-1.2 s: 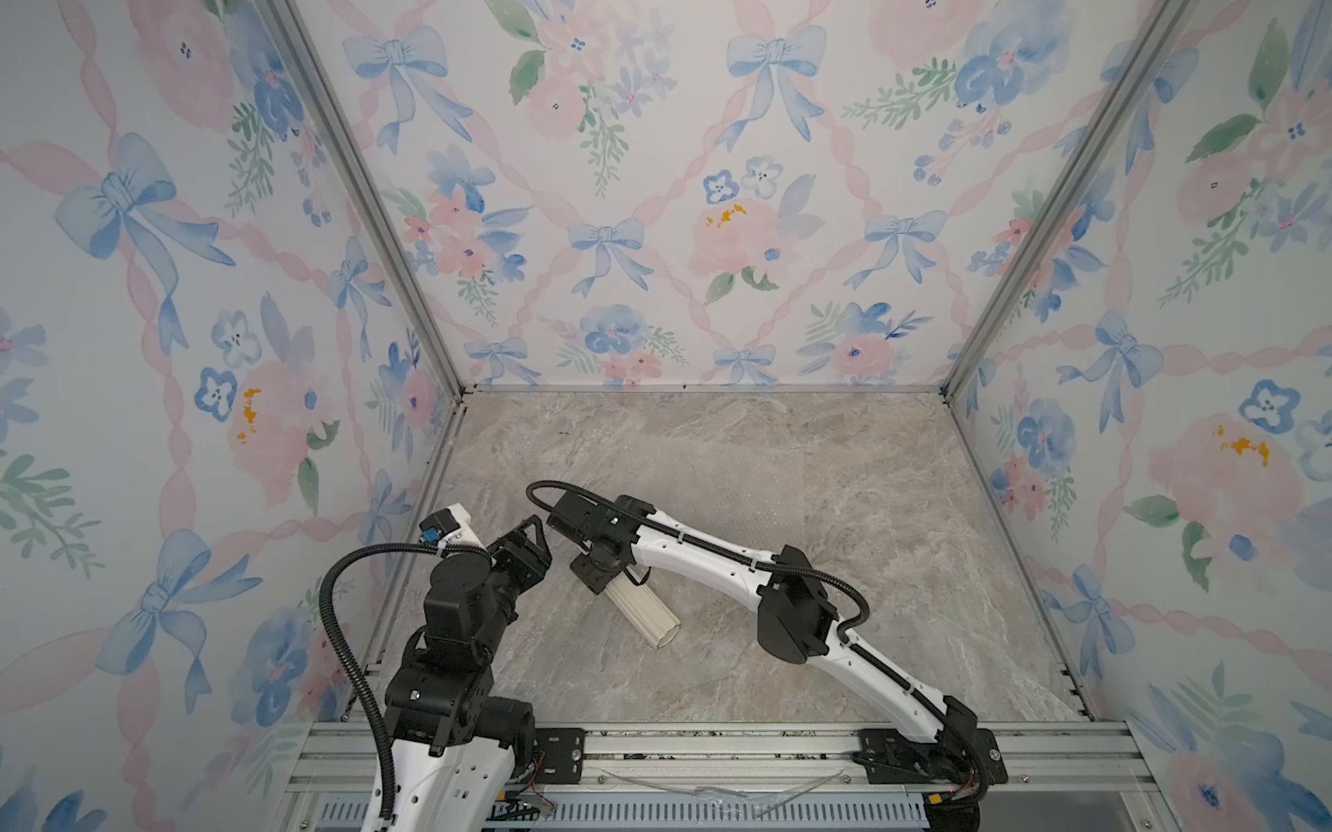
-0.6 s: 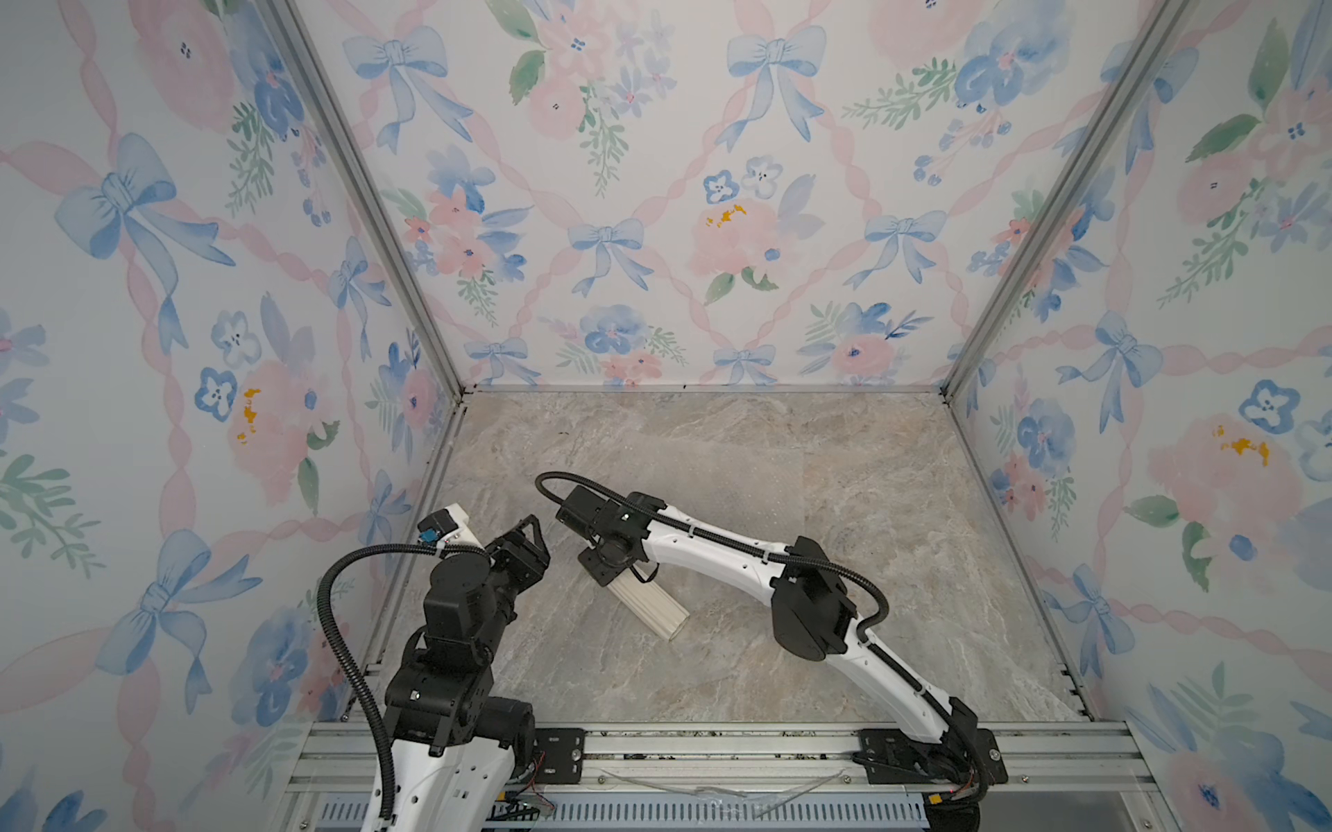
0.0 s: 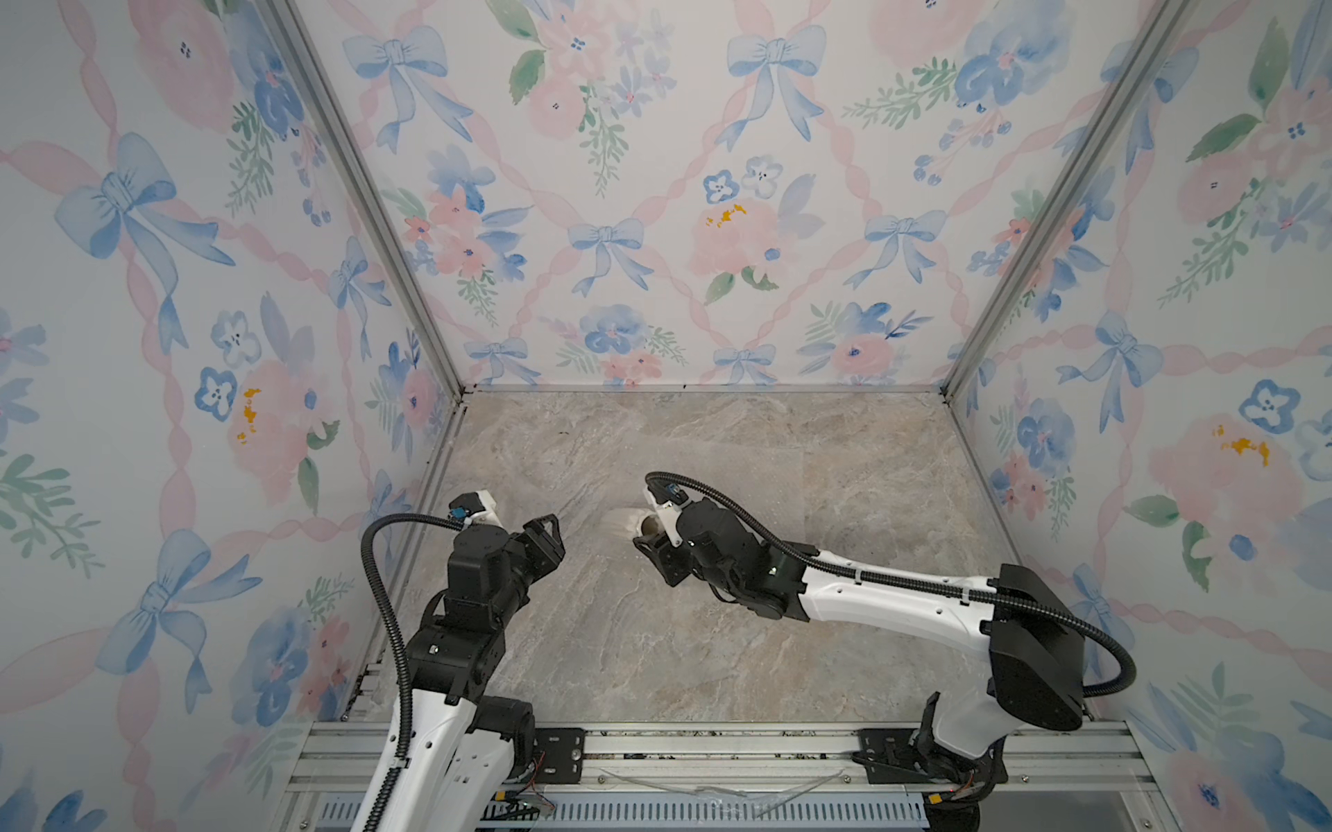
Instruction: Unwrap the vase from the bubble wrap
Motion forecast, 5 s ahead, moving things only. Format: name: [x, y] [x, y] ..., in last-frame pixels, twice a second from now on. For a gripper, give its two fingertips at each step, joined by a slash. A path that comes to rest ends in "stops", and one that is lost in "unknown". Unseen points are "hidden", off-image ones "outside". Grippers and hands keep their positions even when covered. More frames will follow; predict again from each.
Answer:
white ribbed vase: [649, 535] [663, 547] [671, 549] [685, 564] [693, 571] [701, 576] stops
robot's left gripper: [528, 536]/[555, 518] [545, 532]/[572, 516] [561, 531]/[587, 518] [581, 525]/[610, 514] [586, 521]/[614, 511] stops
robot's right gripper: [642, 535]/[662, 521] [647, 524]/[668, 507] [659, 533]/[679, 516] [674, 551]/[694, 534] [687, 562]/[707, 547] [691, 565]/[712, 551] [692, 565]/[712, 551] [689, 561]/[709, 547] [693, 557]/[713, 543] [697, 557]/[720, 542] [696, 555]/[724, 538]

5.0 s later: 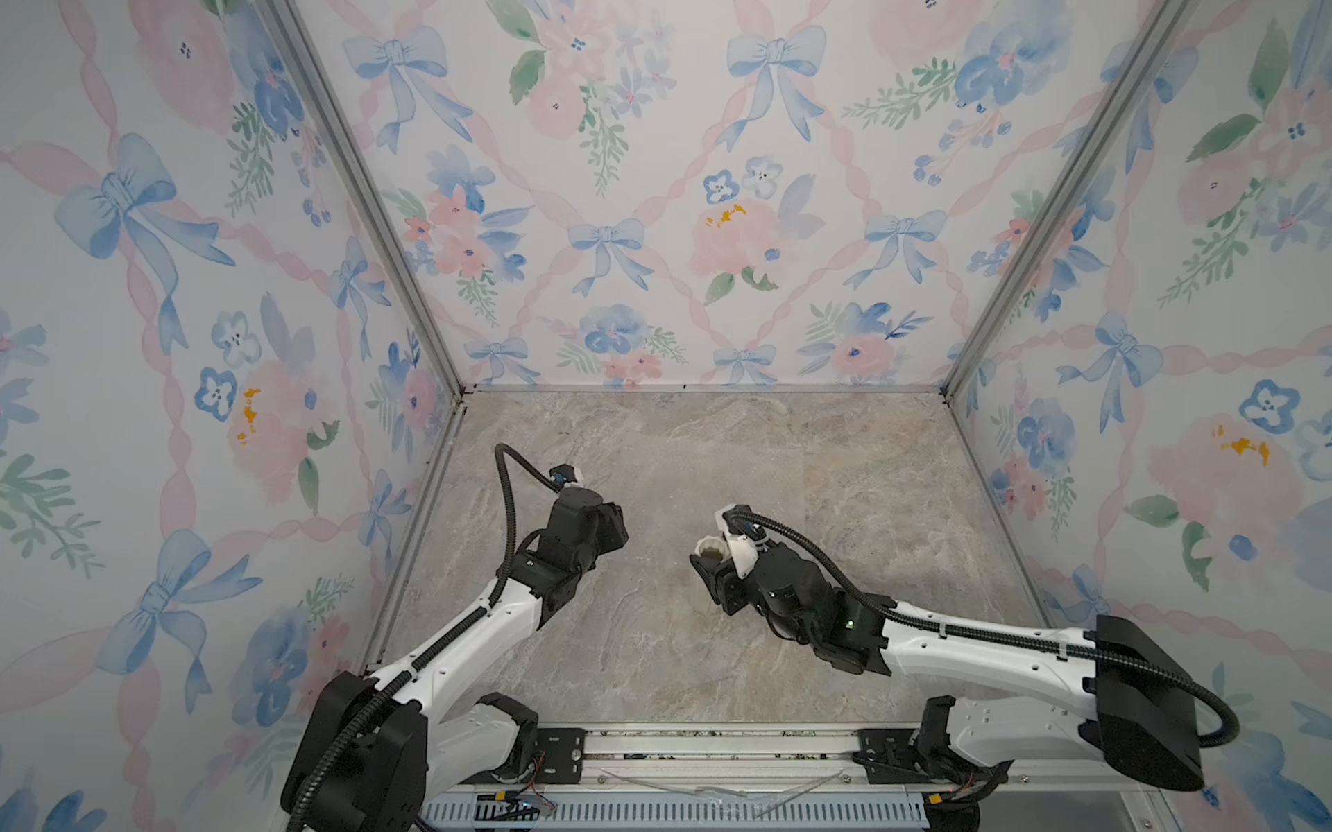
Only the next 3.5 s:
robot's left gripper: [591, 519]/[620, 509] [591, 518]/[620, 508] [564, 476]/[614, 465] [513, 498]/[567, 494] [517, 507]/[568, 506] stops
robot's right gripper: [696, 555]/[724, 538] [696, 553]/[738, 528] [849, 416]/[901, 422] [867, 502]/[916, 511] [867, 506]/[917, 513] [866, 499]/[916, 505] stops

